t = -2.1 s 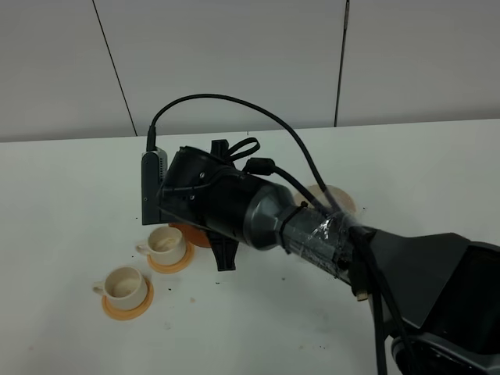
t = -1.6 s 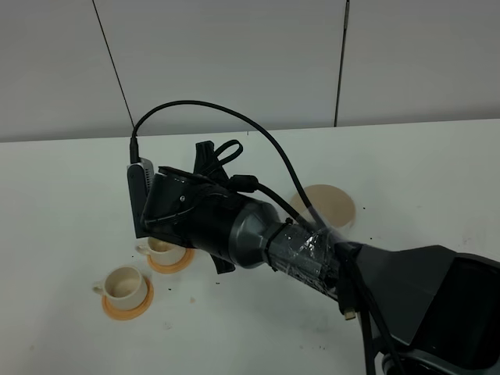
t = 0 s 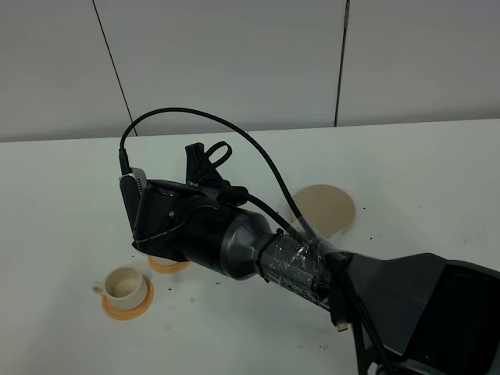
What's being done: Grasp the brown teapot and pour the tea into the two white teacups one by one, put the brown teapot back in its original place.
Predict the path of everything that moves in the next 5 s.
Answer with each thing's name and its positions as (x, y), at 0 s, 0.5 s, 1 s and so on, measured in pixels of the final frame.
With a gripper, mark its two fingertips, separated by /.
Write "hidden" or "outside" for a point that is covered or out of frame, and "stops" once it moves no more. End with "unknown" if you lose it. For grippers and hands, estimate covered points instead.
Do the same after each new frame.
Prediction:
brown teapot: hidden hidden hidden hidden hidden (206, 206) (206, 205) (206, 205) (205, 208) (203, 214) (199, 229)
black robot gripper: (233, 209)/(236, 201) (233, 208)/(236, 200) (232, 206)/(235, 198) (232, 204)/(235, 196) (231, 202)/(234, 194) (231, 200)/(234, 193) (231, 200)/(234, 192) (231, 201)/(234, 193) (232, 205)/(235, 197) (234, 215)/(237, 207) (230, 232)/(235, 224)

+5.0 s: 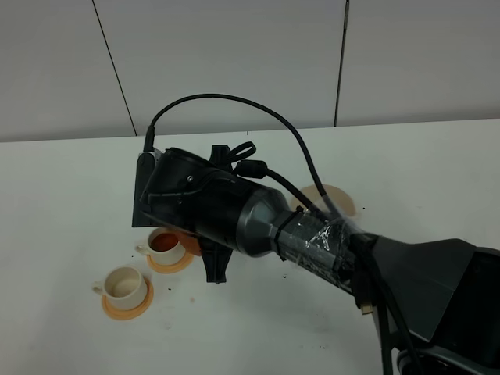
brown teapot: (198, 230) (196, 241) (194, 242) (194, 241) (201, 240) (196, 245) (167, 271) (165, 275) (170, 270) hidden (162, 258)
black robot gripper: (230, 234)/(235, 225) (229, 245)/(235, 237) (226, 248)/(233, 240) (226, 250)/(233, 242) (233, 249)/(240, 241) (228, 253)/(235, 246) (203, 278)/(210, 270) (200, 279)/(207, 270) (200, 269)/(206, 260) (196, 261)/(201, 253) (193, 257)/(198, 248)

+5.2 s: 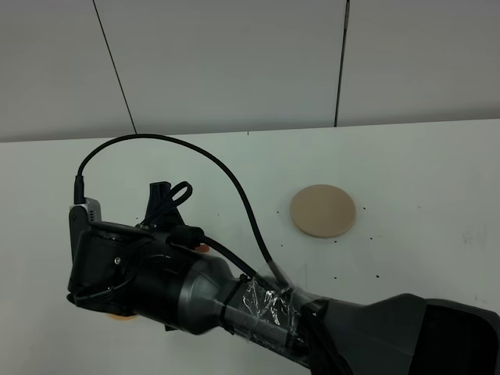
brown teapot: (162, 258) (160, 259) (158, 258) (157, 253) (157, 250) (156, 248) (160, 254) (156, 255) stops
black robot gripper: (192, 255)/(196, 246) (188, 255)/(190, 246) (185, 253)/(184, 243) (184, 248)/(182, 238) (184, 245)/(181, 236) (183, 242)/(180, 233) (186, 248)/(181, 238) (180, 248)/(176, 239) (180, 248)/(176, 238) stops

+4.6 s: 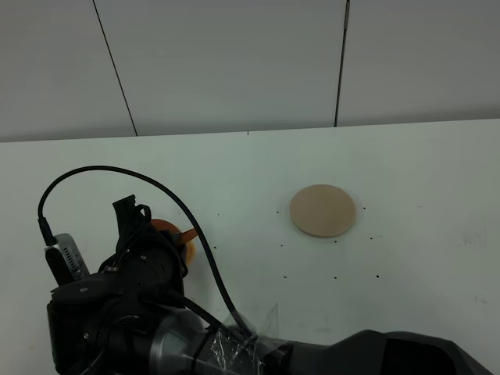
black robot gripper: (179, 245)/(175, 235) (178, 244)/(174, 235) (179, 241)/(174, 233) (179, 239)/(174, 230) (179, 237)/(174, 228) (179, 235)/(173, 226) (178, 233)/(173, 224) (178, 232)/(172, 224) (177, 233)/(171, 225) stops

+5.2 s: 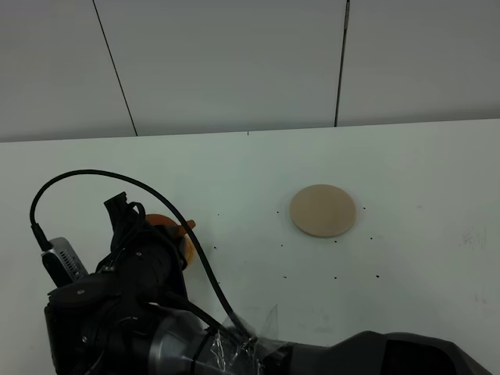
brown teapot: (155, 247) (152, 251) (134, 239) (137, 251) (144, 263) (157, 269) (173, 251) (210, 219) (263, 190) (291, 189) (305, 187)
black robot gripper: (178, 237)/(173, 228) (177, 243)/(173, 233) (164, 237)/(164, 228) (169, 256)/(173, 247) (177, 273)/(184, 264) (189, 279)/(196, 270) (204, 263)/(211, 255) (236, 233)/(244, 225) (283, 207)/(291, 200) (310, 206)/(319, 199) (325, 206)/(334, 200)

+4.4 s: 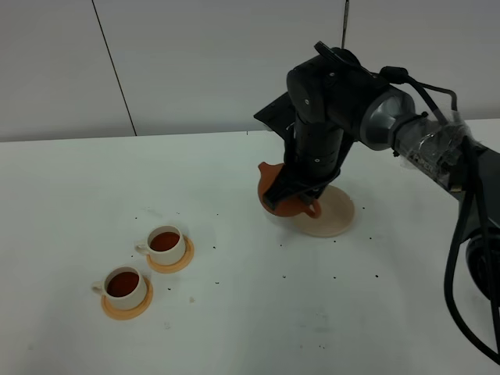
brown teapot: (287, 190) (301, 188) (316, 186) (320, 197) stops
black robot gripper: (306, 206)/(315, 199) (321, 206)/(330, 200) (335, 206)/(345, 200) (337, 216)/(348, 210) (337, 219)/(347, 213) (336, 220)/(355, 211) (353, 225)/(387, 209) (438, 252)/(470, 240) outside outside outside

